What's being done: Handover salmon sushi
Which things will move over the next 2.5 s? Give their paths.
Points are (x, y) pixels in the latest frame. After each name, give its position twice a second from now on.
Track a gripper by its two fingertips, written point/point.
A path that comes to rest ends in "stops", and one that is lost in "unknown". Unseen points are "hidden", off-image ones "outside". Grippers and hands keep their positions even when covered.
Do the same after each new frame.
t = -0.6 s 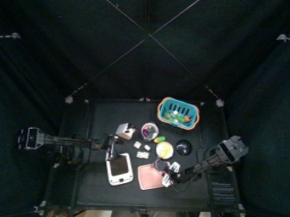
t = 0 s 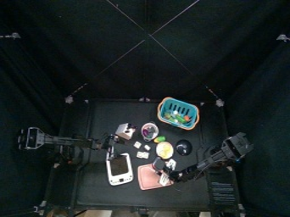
salmon sushi: (150, 166) (145, 162) (143, 160) stops
left gripper: (125, 143)/(123, 156) (133, 150)/(131, 165) (140, 152)/(136, 165) (145, 154)/(140, 164) stops
right gripper: (149, 168)/(152, 164) (145, 164)/(147, 160) (143, 163)/(146, 159) stops

